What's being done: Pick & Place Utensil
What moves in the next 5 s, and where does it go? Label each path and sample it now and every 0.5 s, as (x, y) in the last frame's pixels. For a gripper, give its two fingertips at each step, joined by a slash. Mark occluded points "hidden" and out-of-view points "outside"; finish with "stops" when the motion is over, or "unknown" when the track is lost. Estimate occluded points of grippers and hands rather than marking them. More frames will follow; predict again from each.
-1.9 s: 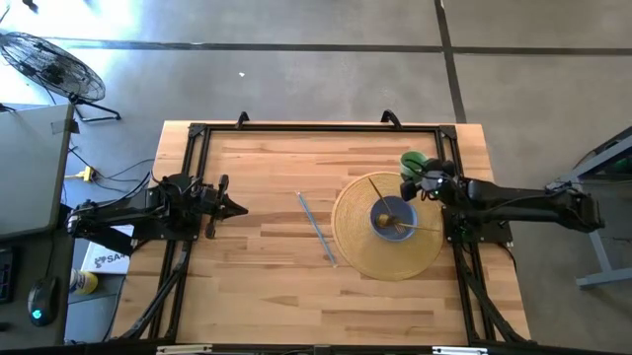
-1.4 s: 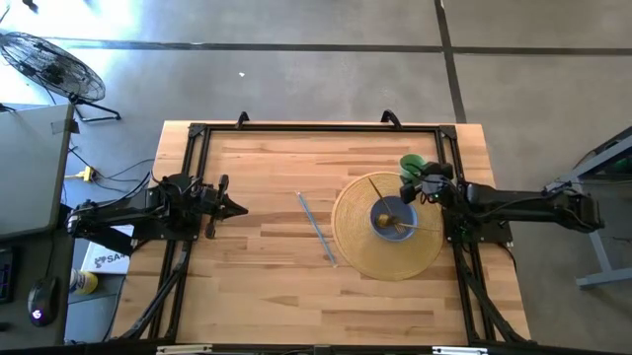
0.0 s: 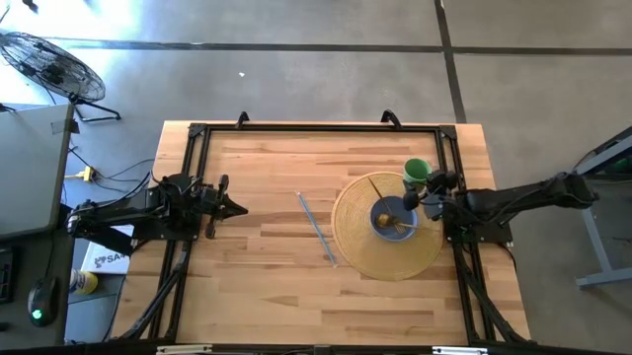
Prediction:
robot's right gripper: (403, 180)/(421, 172) (402, 180)/(420, 173) (402, 180)/(421, 172) (401, 181)/(422, 173) (400, 184)/(420, 177) (399, 187)/(419, 181) (401, 191)/(421, 185) (408, 192)/(428, 186) (406, 198)/(425, 192) (407, 199)/(426, 194) (388, 210)/(404, 201)

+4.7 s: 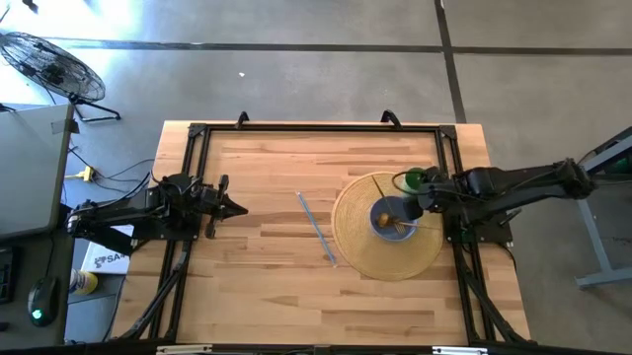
blue straw: (317, 230) (317, 230) (317, 230) (317, 230) (319, 227) (323, 221) (327, 216) (353, 193) (393, 163) (416, 149) (417, 154)
robot's right gripper: (404, 204)/(421, 197) (371, 216)/(386, 204) (323, 225)/(336, 211) (309, 218)/(318, 209) (308, 221)/(314, 215) (312, 220)/(314, 218) (311, 212)/(311, 212) (342, 187)/(342, 187) (396, 150)/(396, 150) (416, 141)/(416, 141) (417, 147)/(418, 147)

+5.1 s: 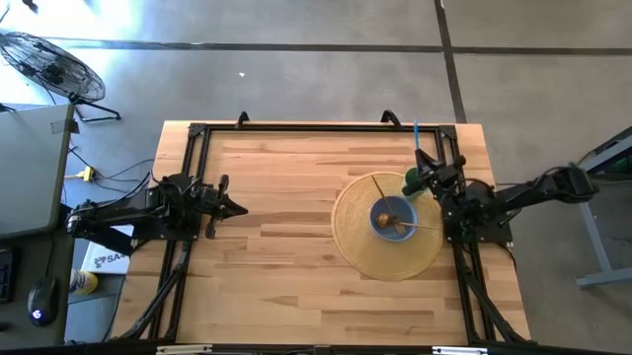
robot's right gripper: (416, 151)/(417, 150) (417, 156)/(423, 154) (415, 151)/(423, 147) (375, 183)/(378, 175) (387, 182)/(387, 179) (393, 197)/(393, 196) (399, 202)/(399, 202) (407, 203)/(407, 203) (402, 209)/(402, 209) (401, 212)/(401, 212) (396, 207)/(396, 207)

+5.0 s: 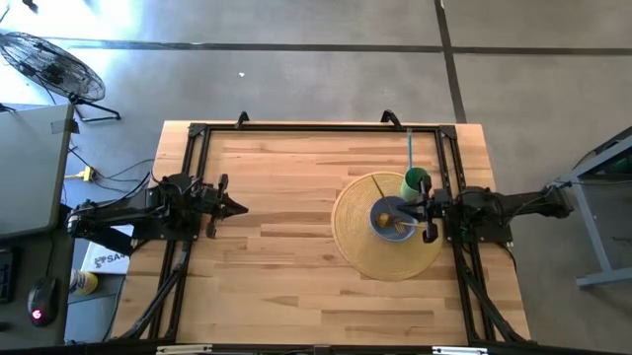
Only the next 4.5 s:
robot's left gripper: (247, 212)/(247, 212) (247, 212)/(247, 212) (247, 211)/(247, 211) (250, 207)/(250, 207) (247, 219)/(247, 219) (250, 207)/(250, 207) (248, 223)/(248, 223) (246, 229)/(246, 229) stops

